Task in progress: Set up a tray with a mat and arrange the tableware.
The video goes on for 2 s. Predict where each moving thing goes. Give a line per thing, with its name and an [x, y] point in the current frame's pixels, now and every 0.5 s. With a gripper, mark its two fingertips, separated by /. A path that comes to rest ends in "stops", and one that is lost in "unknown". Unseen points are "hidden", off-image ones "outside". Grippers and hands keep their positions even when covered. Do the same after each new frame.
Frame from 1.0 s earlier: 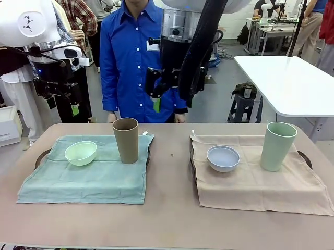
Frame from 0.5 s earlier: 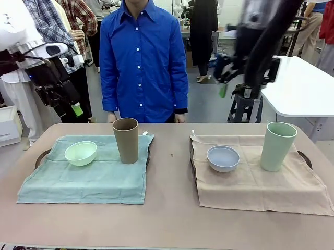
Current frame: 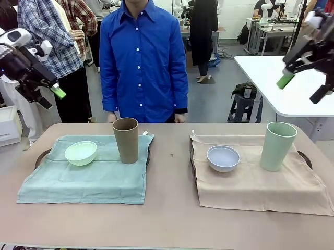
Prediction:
robot's left gripper: [63, 99]/[51, 108] [43, 91]/[34, 108] [39, 92]/[30, 111] [27, 85]/[24, 109] [14, 74]/[17, 102]
robot's right gripper: [311, 101]/[280, 87] outside/[331, 65] outside outside outside

